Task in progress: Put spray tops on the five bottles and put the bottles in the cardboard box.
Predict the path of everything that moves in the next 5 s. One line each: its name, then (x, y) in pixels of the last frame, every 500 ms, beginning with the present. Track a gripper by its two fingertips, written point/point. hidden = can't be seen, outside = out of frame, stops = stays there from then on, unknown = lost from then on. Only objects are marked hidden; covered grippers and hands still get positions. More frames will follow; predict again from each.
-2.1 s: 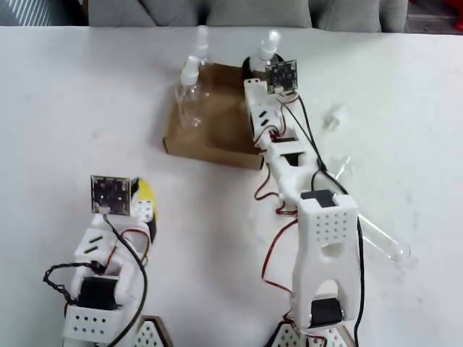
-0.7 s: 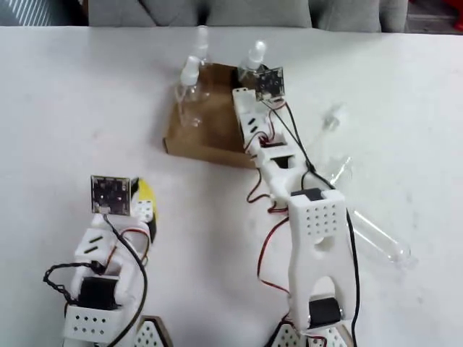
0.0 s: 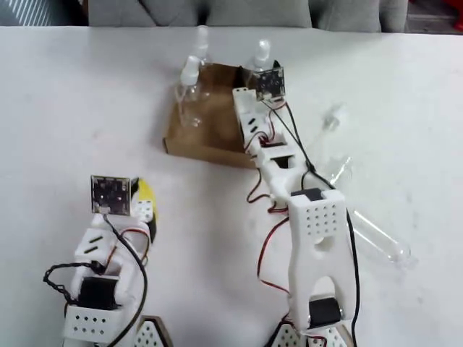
right gripper: (240, 67)/(276, 60) (240, 67)/(276, 60) (242, 67)/(283, 61) (243, 61)/(291, 59) (246, 63)/(301, 64) (248, 53)/(306, 55) (254, 20)/(315, 25) (314, 48)/(335, 48) (364, 173)/(383, 176) (322, 186)/(343, 185) (297, 193)/(318, 192)

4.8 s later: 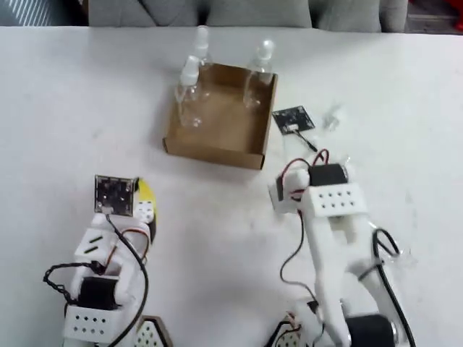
white spray top with tube: (294, 200) (294, 200) (294, 200) (290, 196) (287, 184) (277, 166) hidden (215, 244) (216, 247) stops
left gripper: (136, 179)/(141, 179) (136, 179)/(141, 179) (136, 179)/(141, 179) (136, 179)/(141, 179) (136, 179)/(141, 179) (125, 179)/(130, 178) (76, 180)/(81, 179) (55, 185)/(60, 183) (70, 185)/(75, 184) (130, 196)/(136, 197) (147, 204)/(156, 211)
right gripper: (297, 194)/(318, 191) (297, 192)/(318, 193) (294, 192)/(314, 195) (292, 187)/(301, 191) (287, 176)/(297, 178) (265, 181)/(276, 177) (229, 233)/(236, 224) (221, 242)/(229, 230) (272, 217)/(284, 210) (359, 223)/(372, 230) (386, 251)/(396, 263)

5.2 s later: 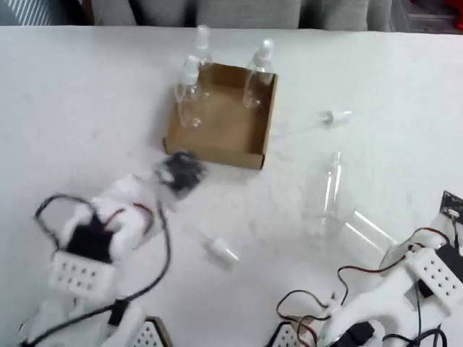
white spray top with tube: (217, 247) hidden hidden (217, 247) (219, 247) (220, 246) (222, 246) (224, 204) (190, 167) (180, 159) (172, 155)
left gripper: (145, 202)/(155, 213) (174, 224)/(175, 241) (200, 240)/(192, 264) (211, 236)/(200, 260) (213, 237)/(203, 258) (216, 239)/(207, 256) (218, 240)/(211, 253) (216, 201)/(222, 211) (181, 166)/(192, 172) (172, 158)/(183, 163) (164, 153)/(176, 159)
right gripper: (394, 258)/(404, 270) (393, 259)/(402, 272) (391, 260)/(401, 273) (391, 260)/(401, 273) (391, 260)/(401, 273) (391, 260)/(401, 273) (391, 260)/(401, 273) (391, 260)/(401, 273) (396, 259)/(406, 273) (405, 271)/(414, 288) (402, 272)/(412, 293)

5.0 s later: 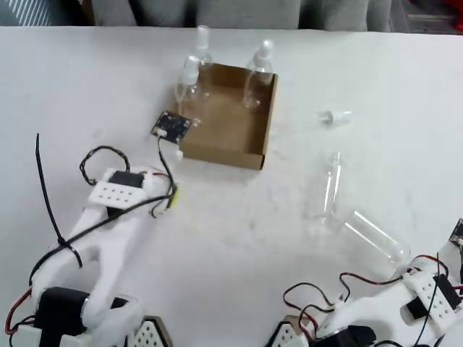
clear plastic bottle: (373, 236) (373, 236) (378, 220) (382, 207) (388, 211) (396, 225) hidden hidden hidden hidden hidden
right gripper: (402, 272)/(412, 293) (407, 262)/(420, 286) (412, 230)/(432, 253) (415, 198)/(439, 221) (410, 184)/(436, 209) (406, 202)/(430, 229) (407, 218)/(432, 242) (407, 217)/(432, 241) (411, 218)/(436, 242) (413, 217)/(438, 241) (373, 188)/(406, 204)

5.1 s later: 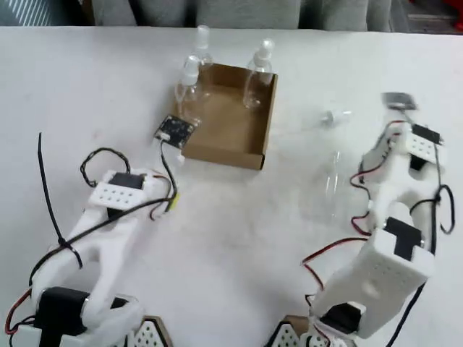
clear plastic bottle: hidden (384, 188) (384, 188) (384, 188) (384, 188) (383, 187) (383, 183) (383, 181) (386, 171) (393, 150) (372, 132)
right gripper: (363, 181)/(398, 195) (358, 182)/(395, 195) (358, 188)/(396, 200) (355, 192)/(393, 202) (358, 184)/(398, 194) (357, 186)/(396, 193) (358, 186)/(394, 197) (357, 181)/(392, 193) (363, 166)/(396, 178) (378, 139)/(411, 149) (358, 115)/(393, 120)

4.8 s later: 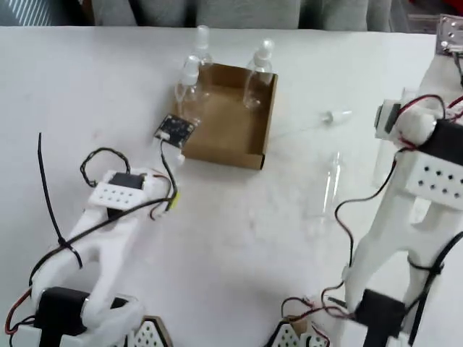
white spray top with tube: (174, 158) (174, 158) (174, 158) (174, 157) (168, 142) (154, 104) (176, 77) (224, 85) (234, 94) (237, 114) (241, 146)
clear plastic bottle: (397, 137) (352, 126) (339, 122) (314, 132) (279, 156) (261, 169) (255, 175) (245, 182) stops
left gripper: (166, 157)/(178, 163) (166, 157)/(178, 163) (166, 157)/(178, 163) (166, 156)/(178, 162) (158, 139)/(174, 144) (141, 97)/(166, 102) (159, 66)/(189, 71) (212, 71)/(239, 80) (223, 83)/(249, 94) (228, 107)/(252, 117) (233, 138)/(254, 149)
right gripper: (388, 123)/(420, 132) (334, 106)/(372, 109) (317, 98)/(356, 100) (292, 111)/(330, 111) (257, 143)/(292, 138) (240, 160)/(274, 154) (233, 165)/(266, 158) (222, 172)/(253, 161) (217, 173)/(247, 159) stops

